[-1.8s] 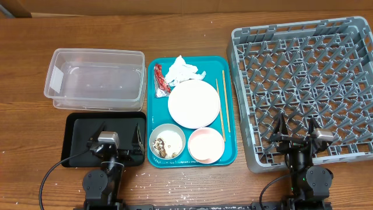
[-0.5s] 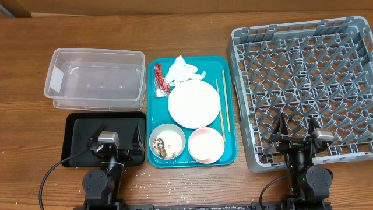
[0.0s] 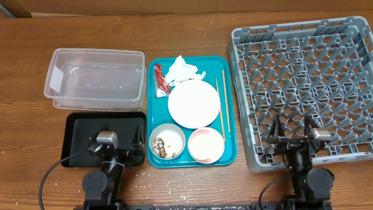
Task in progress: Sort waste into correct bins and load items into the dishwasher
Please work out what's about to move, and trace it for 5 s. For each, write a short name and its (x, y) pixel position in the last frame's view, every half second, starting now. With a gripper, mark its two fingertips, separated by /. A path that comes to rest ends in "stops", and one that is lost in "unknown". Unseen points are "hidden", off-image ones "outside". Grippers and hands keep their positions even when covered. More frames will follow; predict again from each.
white cup: (205, 146) (205, 146) (205, 146) (205, 146) (201, 133) (199, 113) (200, 88) (202, 89) (205, 89) (257, 111) (274, 130)
robot's left gripper: (109, 123)/(139, 124) (118, 120)/(148, 129) (133, 87)/(159, 91) (180, 131)/(200, 136) (195, 138)/(197, 139) (184, 100)/(184, 100) (188, 86)/(188, 86) (192, 88)/(192, 88) (193, 89)/(193, 89) (174, 88)/(188, 84) (154, 87)/(177, 85)
robot's right gripper: (275, 115)/(305, 115) (274, 120)/(306, 114) (266, 97)/(295, 97) (255, 96)/(281, 98) (255, 98)/(280, 100) (253, 98)/(277, 100) (220, 106)/(228, 89) (203, 113)/(207, 91) (208, 103)/(213, 90) (261, 119)/(277, 125) (268, 129)/(287, 137)

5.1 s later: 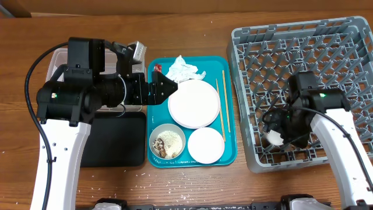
pink bowl: (206, 145) (206, 145) (206, 145) (206, 145) (208, 144) (217, 117) (278, 89) (336, 68) (319, 71) (303, 75) (300, 78)
robot's left gripper: (152, 88)/(176, 86) (111, 101)/(144, 92) (81, 113)/(117, 98) (84, 109)/(120, 94) (90, 115)/(125, 101) (70, 122)/(108, 106) (52, 137)/(93, 118) stops
robot's right gripper: (265, 130)/(287, 140) (238, 112)/(259, 112) (219, 137)/(233, 134) (220, 142)/(226, 140) (223, 139)/(225, 138) (231, 130)/(231, 130) (325, 70)/(325, 70) (342, 82)/(342, 82) (321, 82)/(326, 84) (271, 67)/(293, 73) (210, 103)/(224, 109)

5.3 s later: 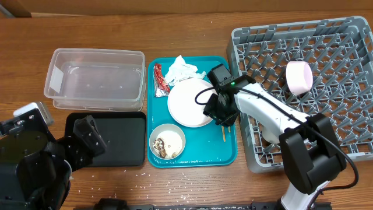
pale pink plate: (194, 103) (189, 106) (195, 87) (286, 52) (345, 41) (337, 55) (336, 61) stops
robot's right gripper: (208, 116)/(218, 122) (209, 122)/(209, 122) (218, 100)/(219, 100) (315, 70)/(315, 70) (363, 68)/(363, 69) (350, 74)/(350, 74) (301, 60)/(326, 65) (209, 106)/(226, 101) (212, 116)/(223, 113) (217, 116)/(217, 116) (230, 79)/(230, 79)

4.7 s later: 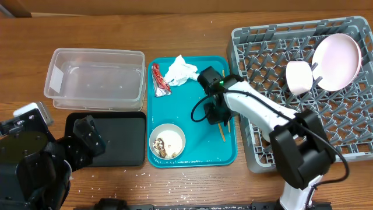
wooden chopstick: (216, 111) (214, 111) (214, 111) (216, 115) (233, 77) (249, 86) (252, 91) stops
robot's right gripper: (220, 118)/(220, 118) (222, 86)/(228, 85) (209, 112)/(218, 108) (217, 117)/(218, 117) (227, 80)/(228, 79) (246, 81)/(254, 79) (211, 93)/(223, 89) (214, 101)/(225, 97) (218, 101)/(226, 98) (220, 105)/(229, 102) (218, 106)/(223, 104)

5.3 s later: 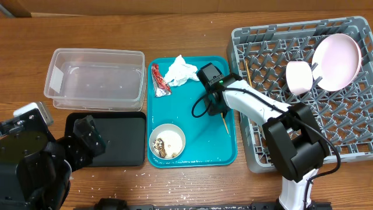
wooden chopstick: (219, 104) (219, 105) (219, 107) (219, 105) (219, 93) (227, 89) (241, 90) (252, 92) stops
robot's right gripper: (220, 107)/(220, 107) (229, 74)/(230, 74) (208, 101)/(220, 97) (213, 110)/(218, 108) (217, 106)/(217, 106) (247, 71)/(247, 71) (243, 76)/(258, 74) (248, 90)/(285, 81) (289, 96)/(335, 90) (281, 103)/(317, 104) (275, 118)/(307, 119)

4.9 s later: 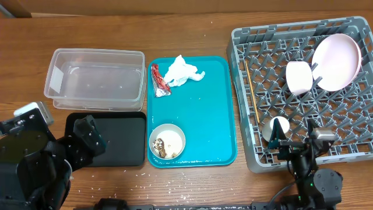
grey bowl: (167, 141) (167, 141) (167, 141) (167, 141) (167, 141) (167, 141) (167, 132) (142, 119) (128, 126) (125, 127) (123, 126)
rice and food scraps: (167, 145) (167, 145) (167, 145) (167, 145) (167, 145) (167, 145) (167, 136) (142, 123) (128, 135) (124, 148) (123, 150)
robot's left gripper: (52, 137)/(93, 118) (52, 137)/(93, 118) (52, 137)/(93, 118) (55, 115)/(93, 96) (151, 118)/(170, 113) (176, 137)/(192, 137) (183, 136)/(183, 136) (170, 116)/(171, 116) (142, 121)/(142, 121) (128, 127)/(128, 127) (127, 127)/(127, 127)

